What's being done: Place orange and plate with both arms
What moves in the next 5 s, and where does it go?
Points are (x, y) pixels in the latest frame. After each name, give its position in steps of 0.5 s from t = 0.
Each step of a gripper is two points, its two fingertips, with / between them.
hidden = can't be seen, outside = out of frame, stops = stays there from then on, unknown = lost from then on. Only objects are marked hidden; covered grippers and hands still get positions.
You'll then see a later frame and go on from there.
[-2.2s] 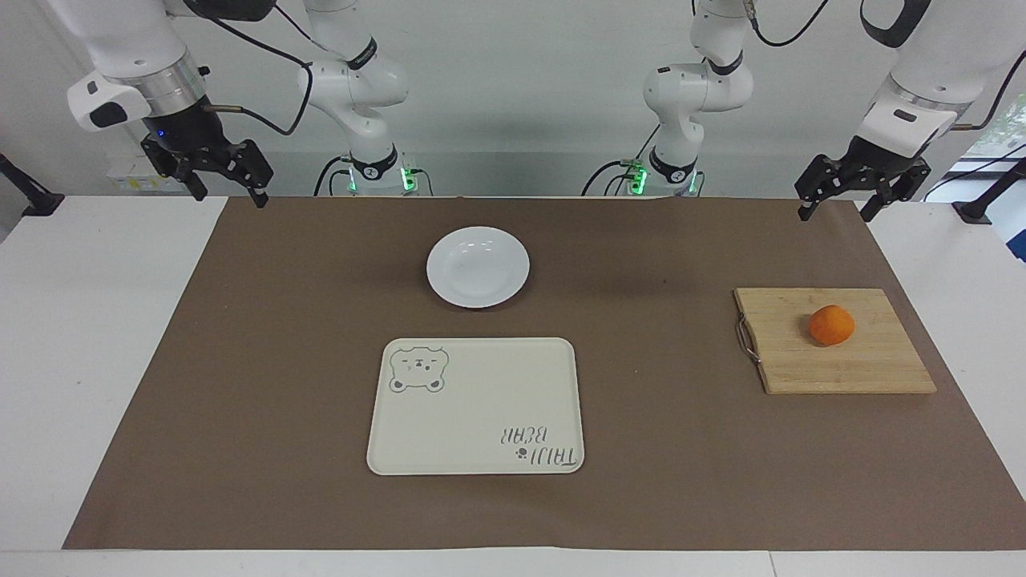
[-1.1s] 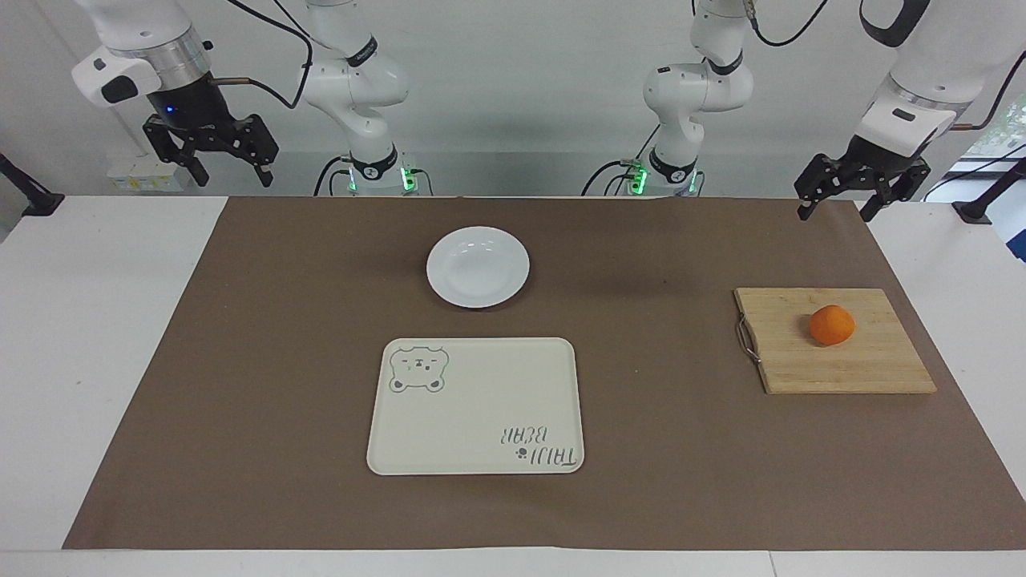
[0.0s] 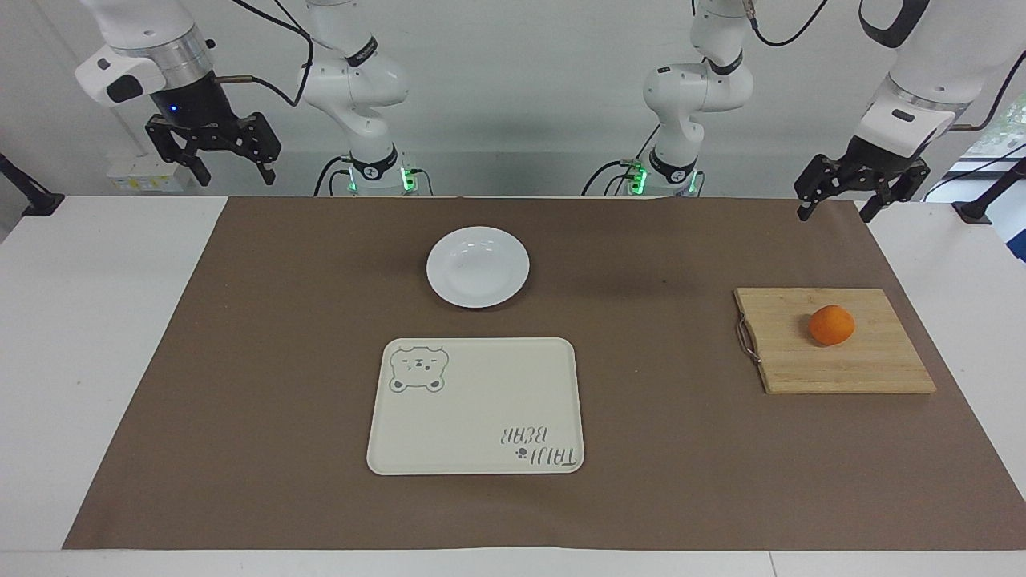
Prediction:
robot's left gripper: (806, 216)/(865, 217) (810, 220)/(868, 220) (816, 234)/(873, 234) (835, 265)/(890, 265) (841, 295)/(891, 294) (825, 322)/(871, 320) (814, 339)/(859, 340) (816, 338)/(860, 338) (813, 336)/(857, 336) (809, 333)/(852, 334) (812, 335)/(846, 335)

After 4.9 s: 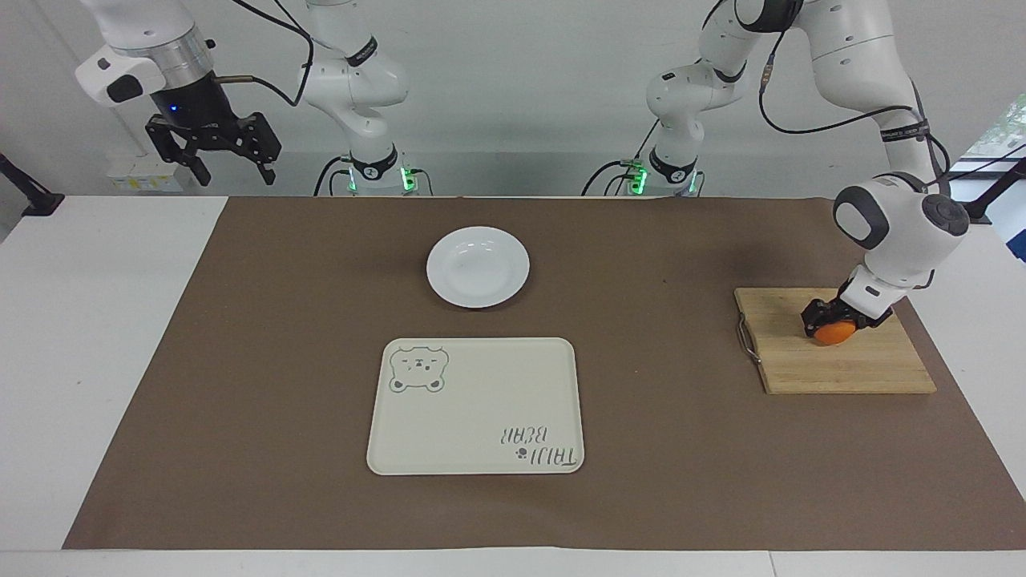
orange: (834, 325) (835, 325) (742, 316) (694, 308) (559, 287) (527, 284) (483, 280) stops
robot's left gripper: (812, 335)/(846, 335) (811, 332)/(847, 334) (724, 322)/(763, 329) (614, 299)/(651, 308) (536, 294)/(570, 300) (487, 285)/(520, 289) (461, 288)/(493, 291) (457, 283)/(496, 288) (499, 256)/(541, 258) (611, 293)/(657, 293) (696, 275)/(750, 277)
robot's right gripper: (209, 180)/(269, 180) (209, 180)/(269, 180) (209, 180)/(269, 180) (209, 180)/(269, 180) (209, 180)/(269, 180) (209, 180)/(269, 180) (209, 180)/(269, 180) (209, 180)/(269, 180) (210, 180)/(270, 179) (225, 182)/(284, 180) (320, 233)/(363, 223)

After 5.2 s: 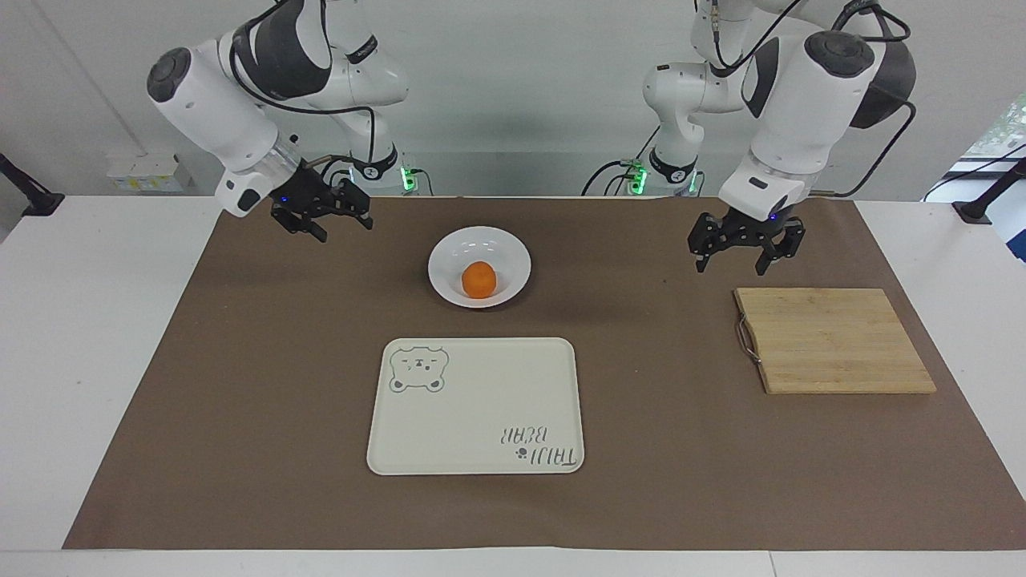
orange: (479, 280) (479, 280) (479, 280) (479, 280) (479, 280) (484, 280) (490, 280) (496, 289) (490, 322) (484, 375) (479, 411)
white plate: (478, 266) (478, 266) (478, 266) (478, 266) (478, 266) (482, 266) (488, 267) (498, 273) (493, 306) (488, 356) (483, 391)
robot's left gripper: (710, 261)/(767, 264) (723, 253)/(781, 256) (723, 253)/(781, 256) (724, 254)/(782, 256) (724, 253)/(782, 256) (725, 253)/(782, 255) (725, 248)/(781, 251) (734, 249)/(789, 251) stops
robot's right gripper: (344, 247)/(383, 232) (385, 264)/(416, 245) (405, 272)/(432, 253) (424, 274)/(448, 256) (432, 270)/(452, 256) (445, 264)/(447, 263) (451, 262)/(453, 261) (460, 269)/(462, 268) (452, 297)/(454, 296) (445, 351)/(446, 350) (439, 378)/(441, 378)

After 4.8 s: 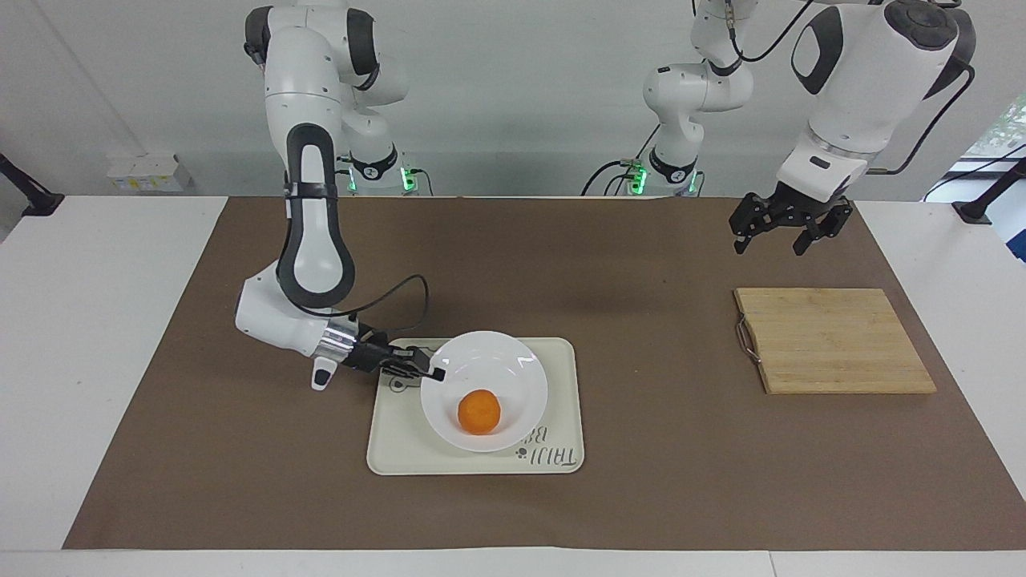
robot's right gripper: (441, 376)/(443, 375) (437, 377)/(439, 377) (427, 378)/(437, 374) (367, 379)/(403, 368) (303, 339)/(353, 332) (242, 267)/(294, 270) (209, 198)/(263, 202) (203, 175)/(261, 181) (212, 182)/(270, 186) stops

